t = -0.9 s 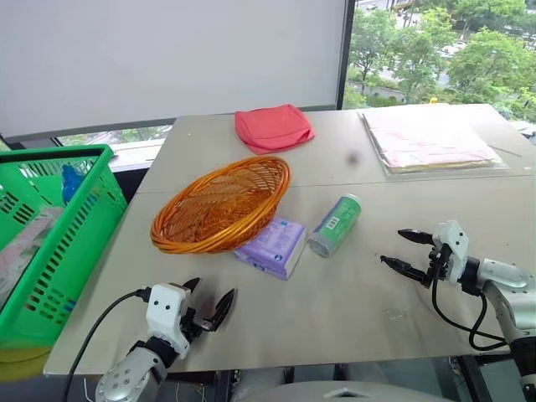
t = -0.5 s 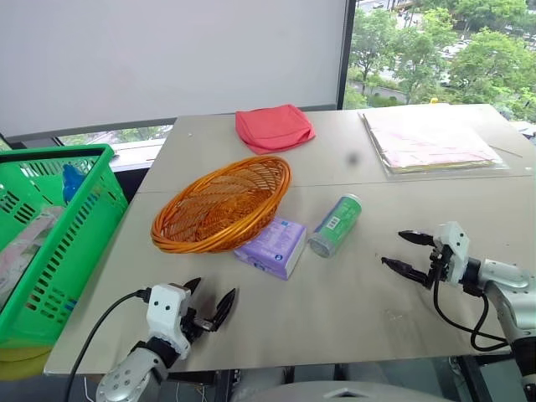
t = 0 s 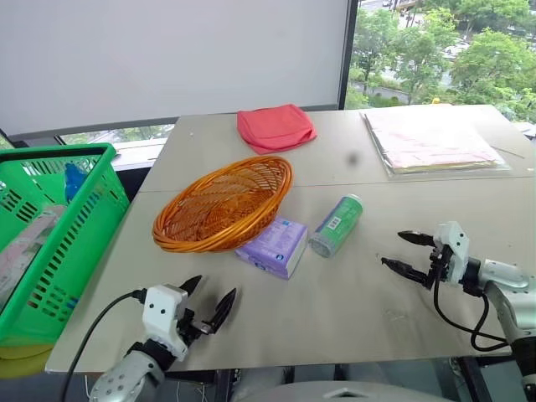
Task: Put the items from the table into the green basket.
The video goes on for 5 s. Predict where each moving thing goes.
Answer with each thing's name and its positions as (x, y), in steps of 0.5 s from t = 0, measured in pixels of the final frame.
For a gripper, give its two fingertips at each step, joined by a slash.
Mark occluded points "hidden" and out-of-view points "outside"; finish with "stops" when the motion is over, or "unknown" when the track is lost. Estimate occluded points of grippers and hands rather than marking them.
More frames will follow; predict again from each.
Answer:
orange wicker basket: (224, 205) (227, 203) (208, 185) (193, 147) (186, 132) (175, 151) (179, 155) (183, 152) (188, 149) (201, 143) (201, 145)
purple tissue pack: (271, 244) (273, 244) (270, 244) (267, 244) (258, 245) (246, 248) (232, 229) (195, 185) (157, 141) (3, 191) (10, 254)
green cylindrical can: (337, 225) (339, 226) (336, 226) (333, 226) (325, 224) (312, 223) (314, 223) (317, 224) (320, 224) (329, 226) (327, 224)
left gripper: (202, 275)/(236, 288) (188, 243)/(224, 277) (195, 224)/(220, 242) (196, 182)/(211, 191) (205, 141)/(220, 152) (221, 183)/(242, 199) (209, 214)/(231, 229) (169, 178)/(184, 188) (129, 142)/(137, 146) outside (42, 181)/(54, 171)
right gripper: (397, 233)/(381, 259) (363, 224)/(360, 264) (355, 221)/(350, 262) (348, 202)/(337, 241) (348, 177)/(328, 209) (365, 188)/(343, 218) (363, 199)/(348, 234) (343, 188)/(332, 227) (322, 178)/(316, 220) (296, 157)/(289, 200) (309, 160)/(300, 200)

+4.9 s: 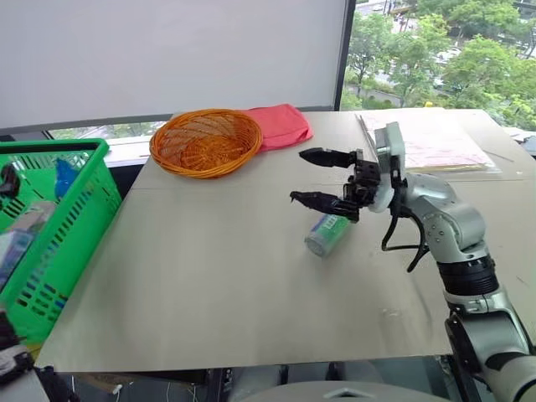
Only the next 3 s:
orange wicker basket: (206, 143) (179, 150) (169, 154) (169, 155) (164, 156) (177, 148) (200, 143)
green cylindrical can: (331, 224) (314, 224) (308, 223) (309, 223) (281, 195) (82, 131) hidden
left gripper: (0, 179)/(10, 166) (209, 186)/(230, 190) (294, 205)/(320, 214) (295, 224)/(318, 231) (269, 202)/(288, 207) (76, 149)/(100, 147) (8, 175)/(36, 168)
right gripper: (299, 153)/(291, 194) (350, 187)/(336, 221) (377, 209)/(359, 238) (382, 216)/(364, 245) (364, 204)/(347, 234) (313, 170)/(306, 207) (301, 160)/(296, 198)

